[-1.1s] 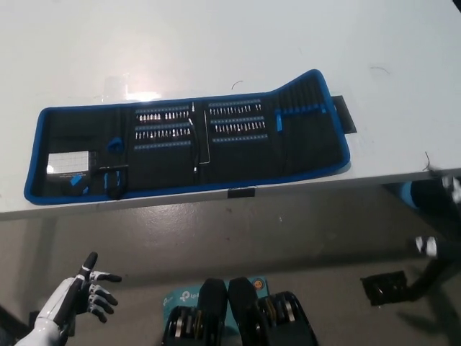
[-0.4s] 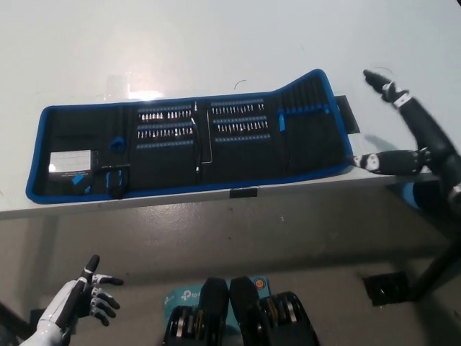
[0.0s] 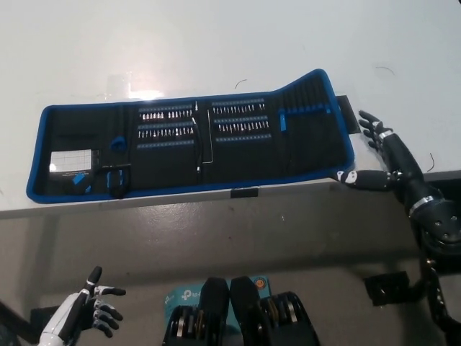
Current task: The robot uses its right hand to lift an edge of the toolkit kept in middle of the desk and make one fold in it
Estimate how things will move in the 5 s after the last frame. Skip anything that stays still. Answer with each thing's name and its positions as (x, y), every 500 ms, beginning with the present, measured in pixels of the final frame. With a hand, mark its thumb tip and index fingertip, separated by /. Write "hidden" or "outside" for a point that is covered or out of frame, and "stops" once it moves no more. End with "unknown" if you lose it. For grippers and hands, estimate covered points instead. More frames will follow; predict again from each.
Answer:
black toolkit case with blue trim: (193, 144) (191, 144) (178, 144) (176, 145) (177, 143) (161, 143) (149, 147) (141, 147) (132, 145) stops
left robot hand: (99, 268)/(125, 292) (99, 268)/(126, 291) (103, 270)/(130, 293) (104, 267)/(131, 291) (106, 267)/(132, 291) (107, 265)/(134, 290) (108, 259)/(135, 283) (110, 258)/(136, 283) (110, 257)/(136, 282) (109, 261)/(135, 285) (108, 266)/(134, 289)
right robot hand: (330, 174)/(360, 112) (317, 142)/(353, 98) (282, 138)/(321, 97) (304, 136)/(320, 122) (299, 120)/(310, 106) (261, 118)/(261, 99) (223, 180)/(213, 164) (210, 182)/(199, 165) (192, 188)/(179, 165) (179, 201)/(156, 154) (186, 174)/(156, 121)

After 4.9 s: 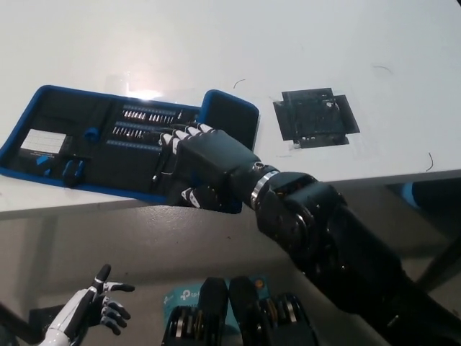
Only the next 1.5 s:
left robot hand: (108, 266)/(134, 288) (106, 266)/(132, 290) (104, 270)/(131, 295) (102, 273)/(129, 298)
right robot hand: (175, 187)/(144, 136) (249, 147)/(228, 89) (382, 196)/(381, 147) (411, 214)/(416, 172)

